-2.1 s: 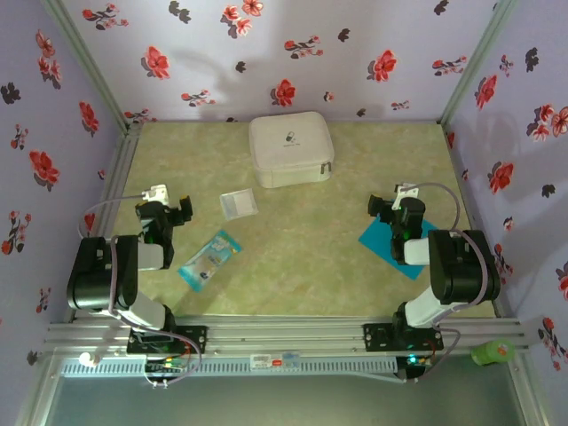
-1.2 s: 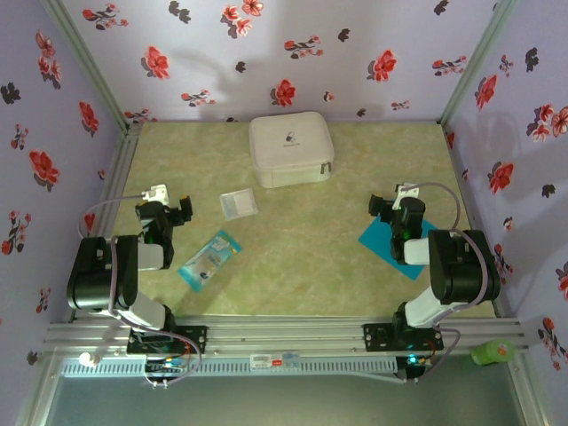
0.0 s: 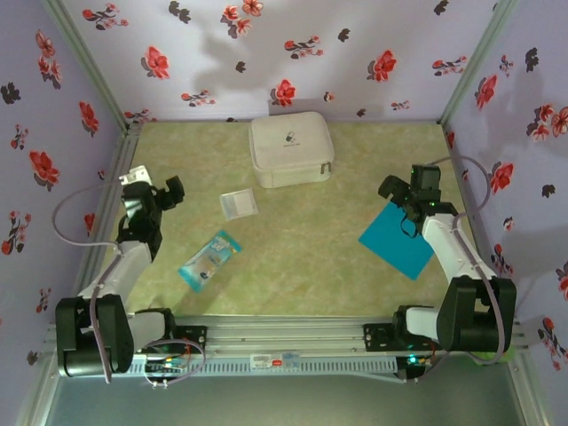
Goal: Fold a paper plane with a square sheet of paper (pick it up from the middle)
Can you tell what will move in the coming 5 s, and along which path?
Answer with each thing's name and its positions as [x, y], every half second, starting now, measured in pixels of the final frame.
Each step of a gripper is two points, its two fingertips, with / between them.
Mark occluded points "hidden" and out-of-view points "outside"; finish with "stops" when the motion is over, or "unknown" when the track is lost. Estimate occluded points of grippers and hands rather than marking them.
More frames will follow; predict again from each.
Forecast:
blue square paper sheet: [401, 239] [401, 239] [397, 238] [369, 235] [317, 240] [304, 242] [300, 242] [294, 247] stops
robot's left gripper: [140, 190]/[171, 179] [174, 200]/[197, 187] [195, 209]/[216, 196] [206, 218]/[228, 204] [210, 215]/[234, 204] [223, 219]/[246, 211] [216, 217]/[243, 209] [221, 223]/[240, 214] [272, 227]/[293, 226] [277, 238]/[299, 240] [281, 242]/[304, 243]
robot's right gripper: [390, 187]/[416, 204] [382, 213]/[403, 233] [375, 222]/[395, 240] [339, 227]/[360, 238] [286, 240]/[307, 245] [298, 227]/[318, 236] [297, 233]/[316, 243] [295, 232]/[314, 246] [342, 227]/[360, 246] [344, 230]/[364, 249] [345, 230]/[367, 250]

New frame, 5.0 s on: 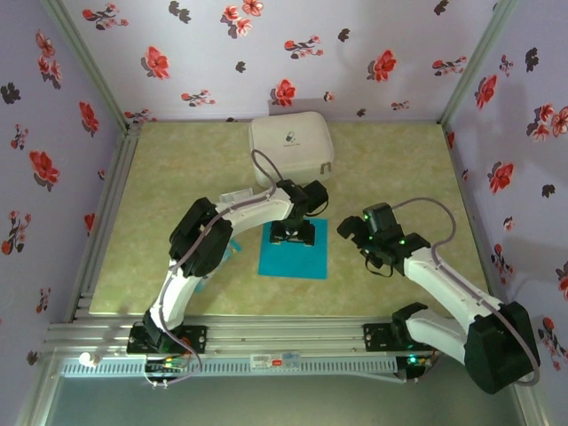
blue square paper sheet: [294, 247] [294, 247] [294, 247] [294, 247] [294, 247] [294, 247] [294, 245] [293, 243] [300, 237] [308, 230] [314, 228]
robot's left gripper: [281, 242]/[304, 243] [284, 240]/[308, 241] [283, 243]/[307, 244] [283, 243]/[307, 245] [283, 243]/[307, 245] [284, 243]/[307, 245] [287, 242]/[303, 244] [289, 241]/[298, 242] [291, 239]/[297, 239] [298, 226]/[305, 226] [301, 229]/[309, 226]
robot's right gripper: [345, 230]/[367, 250] [346, 234]/[368, 254] [346, 236]/[369, 256] [346, 236]/[368, 256] [345, 236]/[368, 256] [345, 236]/[368, 256] [345, 236]/[368, 256] [346, 235]/[368, 256] [347, 233]/[369, 254] [354, 233]/[377, 254] [354, 224]/[377, 243]

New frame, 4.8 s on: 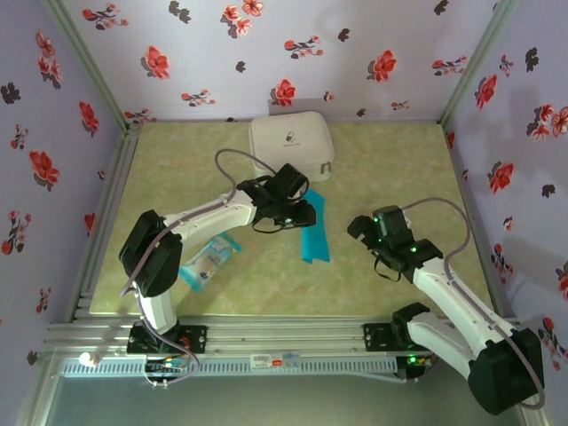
blue square paper sheet: [313, 225] [315, 233] [314, 237] [312, 240] [331, 241] [363, 240] [395, 239] [397, 238] [375, 240] [335, 245] [320, 249]
robot's left gripper: [304, 222]/[312, 221] [305, 230]/[313, 227] [303, 234]/[310, 231] [300, 237]/[307, 233] [291, 243]/[303, 238] [290, 239]/[302, 235] [291, 238]/[303, 234] [289, 228]/[301, 224] [276, 219]/[290, 215] [256, 216]/[271, 212] [256, 220]/[271, 215]
robot's right gripper: [357, 227]/[381, 247] [346, 222]/[368, 241] [339, 216]/[359, 233] [337, 220]/[353, 233] [334, 223]/[350, 236] [323, 227]/[337, 239] [344, 222]/[360, 234] [386, 229]/[402, 242] [355, 231]/[373, 238] [292, 258]/[310, 258] [302, 235]/[321, 238]

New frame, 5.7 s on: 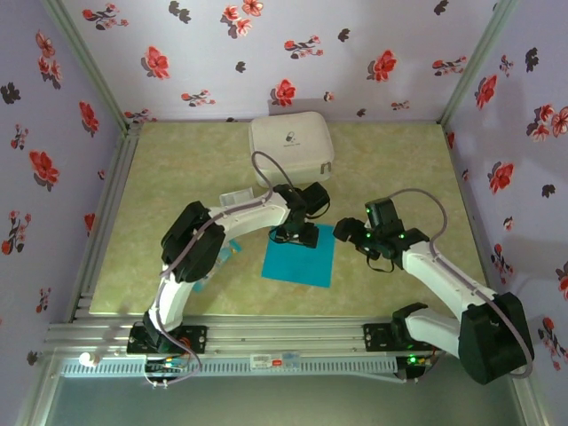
blue square paper sheet: [300, 253] [300, 253] [300, 253] [301, 253] [299, 251] [299, 245] [302, 235] [306, 238] [307, 246] [303, 247] [298, 248]
robot's left gripper: [288, 240]/[308, 244] [287, 244]/[309, 248] [286, 245]/[309, 250] [287, 246]/[309, 250] [292, 246]/[305, 248] [288, 238]/[296, 239] [291, 225]/[298, 222] [297, 234]/[304, 230] [292, 244]/[302, 239] [283, 243]/[296, 239] [277, 245]/[290, 242]
robot's right gripper: [339, 232]/[358, 244] [336, 231]/[356, 244] [336, 231]/[356, 244] [337, 231]/[358, 244] [338, 231]/[359, 244] [340, 229]/[361, 243] [339, 223]/[358, 238] [325, 217]/[337, 228] [320, 222]/[331, 232] [318, 229]/[328, 238] [312, 239]/[316, 242]

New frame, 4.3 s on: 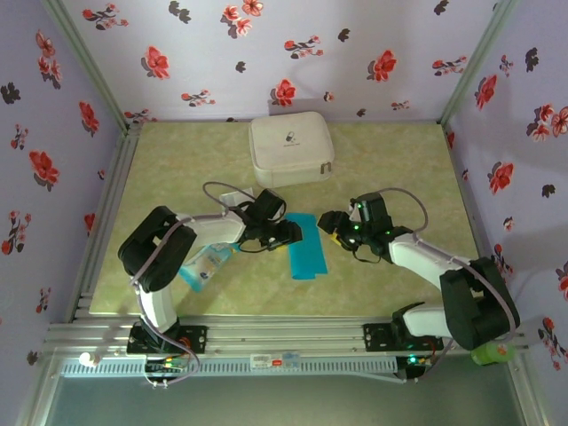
robot's left gripper: [287, 243]/[300, 238] [278, 245]/[292, 242] [276, 245]/[290, 242] [276, 244]/[292, 240] [282, 244]/[298, 241] [280, 247]/[293, 244] stops
robot's right gripper: [319, 224]/[330, 235] [313, 236]/[319, 240] [310, 244]/[312, 245] [308, 245]/[309, 246] [308, 245]/[309, 246] [308, 239]/[314, 243] [329, 235]/[335, 240] stops

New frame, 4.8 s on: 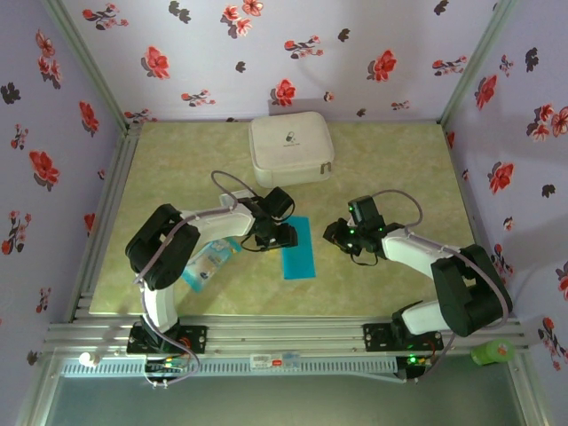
robot's left gripper: [276, 246]/[291, 244] [276, 247]/[292, 244] [276, 247]/[292, 245] [276, 247]/[292, 244] [276, 247]/[292, 245] [276, 247]/[292, 245] [276, 246]/[292, 245] [276, 247]/[292, 245] [276, 245]/[292, 243] [280, 228]/[280, 228] [295, 235]/[295, 235]
robot's right gripper: [326, 236]/[332, 240] [325, 235]/[331, 240] [325, 236]/[331, 240] [324, 237]/[329, 241] [323, 238]/[328, 242] [322, 239]/[327, 243] [312, 241]/[312, 241] [304, 245]/[304, 245] stops

